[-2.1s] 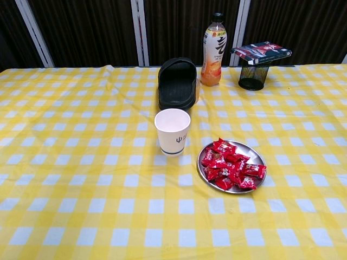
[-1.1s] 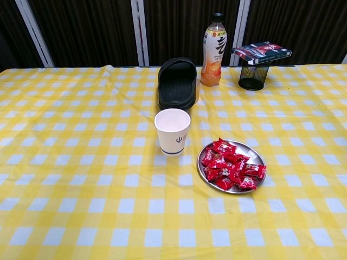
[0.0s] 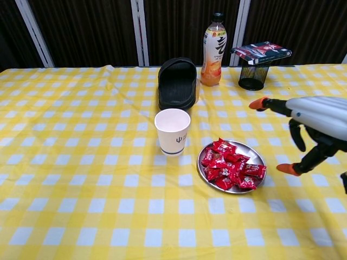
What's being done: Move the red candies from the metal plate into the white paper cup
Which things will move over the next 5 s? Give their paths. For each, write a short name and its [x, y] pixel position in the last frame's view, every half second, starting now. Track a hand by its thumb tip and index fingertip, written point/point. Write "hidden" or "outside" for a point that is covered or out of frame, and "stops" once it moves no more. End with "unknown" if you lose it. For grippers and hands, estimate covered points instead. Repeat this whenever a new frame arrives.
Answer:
red wrapped candy: [208, 158] [208, 158] [208, 158] [209, 161] [214, 162] [221, 161] [220, 160] [211, 139] [190, 104] [176, 92] [170, 99]
red wrapped candy: [228, 173] [228, 173] [228, 173] [227, 173] [228, 173] [230, 172] [227, 172] [220, 156] [199, 122] [185, 109] [178, 115]
red wrapped candy: [254, 171] [254, 171] [254, 171] [254, 172] [257, 175] [262, 182] [270, 197] stops
red wrapped candy: [239, 169] [239, 169] [239, 169] [239, 170] [243, 171] [251, 175] [257, 178] [260, 174] stops
red wrapped candy: [224, 183] [224, 183] [224, 183] [224, 183] [220, 180] [215, 176] [214, 177] [212, 175] [217, 179] stops
red wrapped candy: [237, 159] [237, 159] [237, 159] [238, 159] hidden hidden hidden [253, 164] stops
red wrapped candy: [220, 146] [220, 146] [220, 146] [224, 149] [229, 151] [230, 151] [231, 151] [231, 147] stops
red wrapped candy: [227, 150] [227, 150] [227, 150] [230, 153] [235, 155] [239, 156] stops
red wrapped candy: [219, 162] [219, 162] [219, 162] [220, 163] [224, 163] [228, 162] stops
five-fingered robot hand: [277, 167]/[250, 106] [241, 181]/[218, 123] [228, 187]/[207, 136] [223, 190]/[208, 151] [224, 183]/[213, 155] [224, 172]/[217, 154] [220, 169]/[214, 155] [210, 147]/[205, 133] [189, 112]/[185, 98] [175, 99]/[171, 86] [168, 105]/[165, 92]

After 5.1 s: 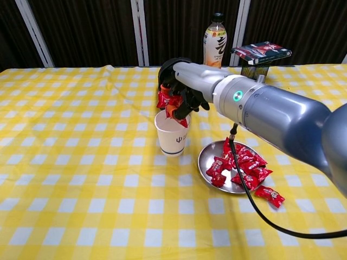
red wrapped candy: [169, 101] [165, 103] [167, 104] [168, 105] [167, 122] [167, 133] stops
red wrapped candy: [177, 116] [173, 119] [175, 120] [175, 121] [171, 127] [173, 134] stops
five-fingered robot hand: [166, 107]/[164, 94] [163, 110]/[160, 96] [165, 112]/[162, 98] [165, 113]/[162, 99] [165, 118]/[158, 104] [160, 115]/[152, 98] [194, 122]/[181, 97] [233, 136]/[215, 106] [251, 163]/[232, 144] [273, 171]/[252, 168] [295, 168]/[271, 176]

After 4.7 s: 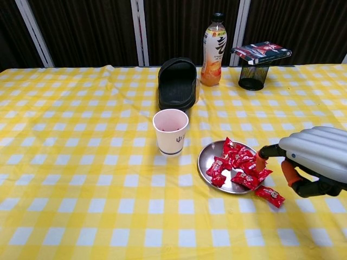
red wrapped candy: [269, 196] [269, 196] [269, 196] [256, 201] [251, 204] [252, 204] [252, 204] [252, 204] [252, 205] [255, 208] [260, 211]
five-fingered robot hand: [284, 162]/[259, 171] [302, 172]/[279, 180] [300, 180]/[278, 188] [290, 194]/[266, 202] [284, 204]/[260, 198] [280, 208]/[261, 197] [274, 210]/[254, 196] [270, 212]/[248, 194] [268, 214]/[248, 196] [266, 216]/[250, 202] [266, 217]/[254, 206]

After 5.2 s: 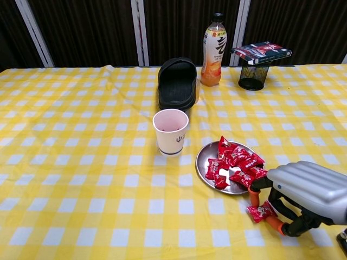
red wrapped candy: [261, 212] [262, 200] [246, 150] [208, 98] [177, 107] [169, 113] [173, 131] stops
five-fingered robot hand: [266, 218]/[255, 208] [266, 206]/[256, 195] [250, 156]/[241, 144] [210, 104]/[204, 92] [178, 111]/[174, 102] [169, 114]/[165, 103] [177, 116]/[168, 103] [209, 138]/[195, 115] [247, 166]/[228, 136] [258, 179]/[244, 157] [261, 182]/[248, 161]

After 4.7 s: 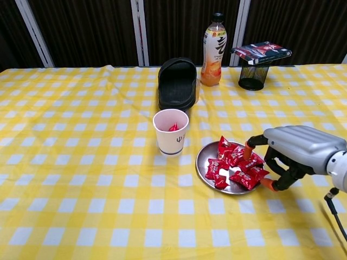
red wrapped candy: [258, 174] [258, 174] [259, 174] [256, 167] [246, 144] [217, 111] [190, 107] [174, 121] [170, 128] stops
five-fingered robot hand: [261, 181]/[247, 159] [261, 183]/[248, 163] [260, 182]/[251, 168] [256, 173]/[250, 166] [245, 149]/[239, 143] [216, 115]/[211, 111] [189, 111]/[185, 107] [175, 117]/[169, 109] [179, 117]/[168, 102] [217, 129]/[203, 110] [241, 164]/[226, 147]

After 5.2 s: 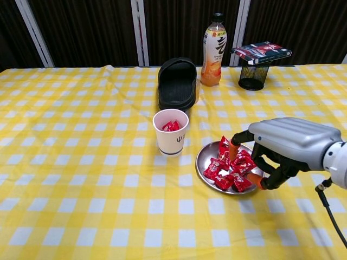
red wrapped candy: [223, 182] [223, 182] [223, 182] [222, 183] [223, 184] [223, 178] [222, 153] [199, 112] [181, 113] [171, 113] [172, 125]
five-fingered robot hand: [248, 176]/[233, 160] [240, 192]/[225, 169] [233, 191]/[219, 167] [228, 191]/[217, 171] [227, 190]/[220, 176] [227, 183]/[221, 171] [228, 158]/[222, 147] [203, 116]/[199, 107] [184, 117]/[181, 109] [174, 117]/[171, 109] [172, 114]/[168, 107]

